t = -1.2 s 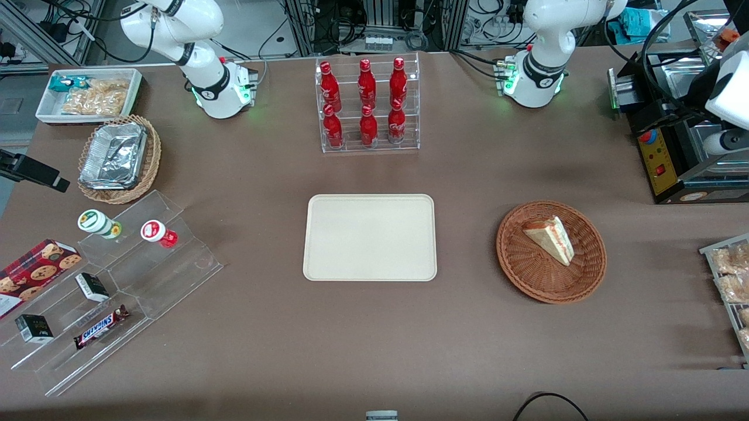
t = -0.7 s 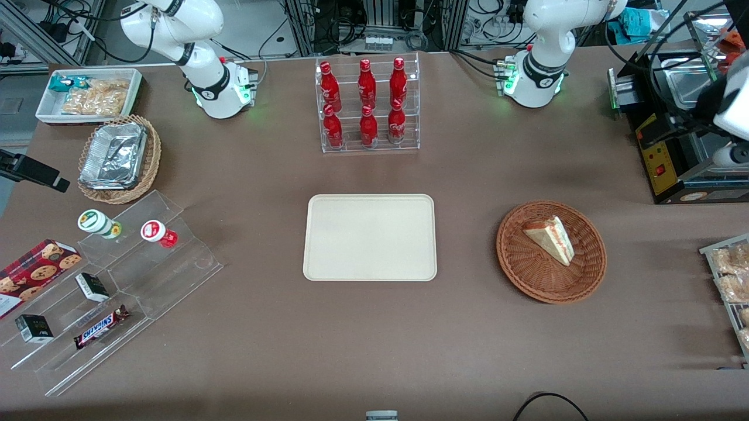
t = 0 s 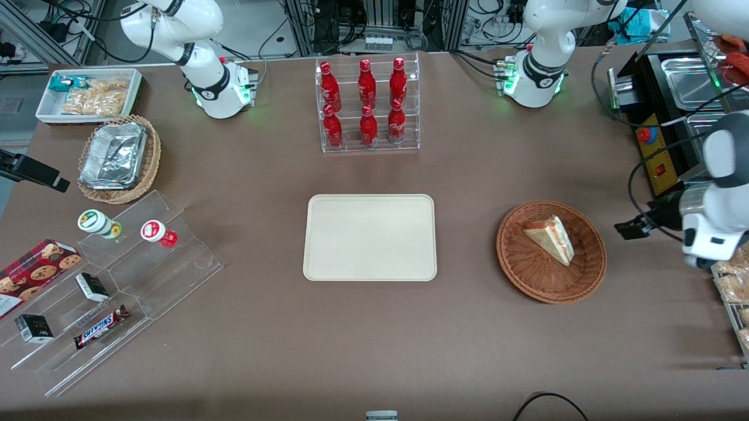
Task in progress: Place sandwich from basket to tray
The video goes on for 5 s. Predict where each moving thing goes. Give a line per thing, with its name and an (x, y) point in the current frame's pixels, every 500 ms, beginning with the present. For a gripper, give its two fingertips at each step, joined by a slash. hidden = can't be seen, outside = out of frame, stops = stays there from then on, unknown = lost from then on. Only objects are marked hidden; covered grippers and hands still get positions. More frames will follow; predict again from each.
gripper: (620, 226)/(650, 205) (577, 245)/(600, 222) (553, 251)/(574, 228) (545, 252)/(564, 230) (544, 248)/(554, 235) (534, 246)/(539, 242) (434, 216)/(439, 214) (391, 218)/(396, 217) (376, 222)/(381, 221) (369, 225)/(383, 221) (369, 242)/(398, 233)

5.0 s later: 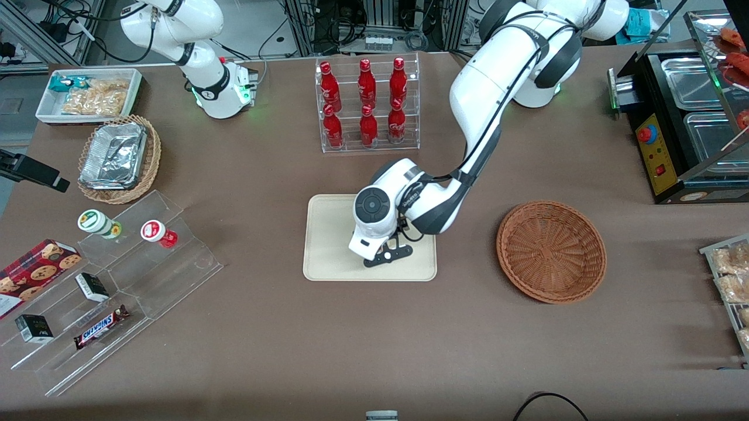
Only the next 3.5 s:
gripper: (370, 240)/(397, 232) (382, 270)/(414, 257) (461, 279)/(495, 259) (597, 235)/(642, 220) (645, 185)/(693, 172) (639, 147)/(686, 133) (617, 143)/(664, 131) (622, 148)/(670, 135)

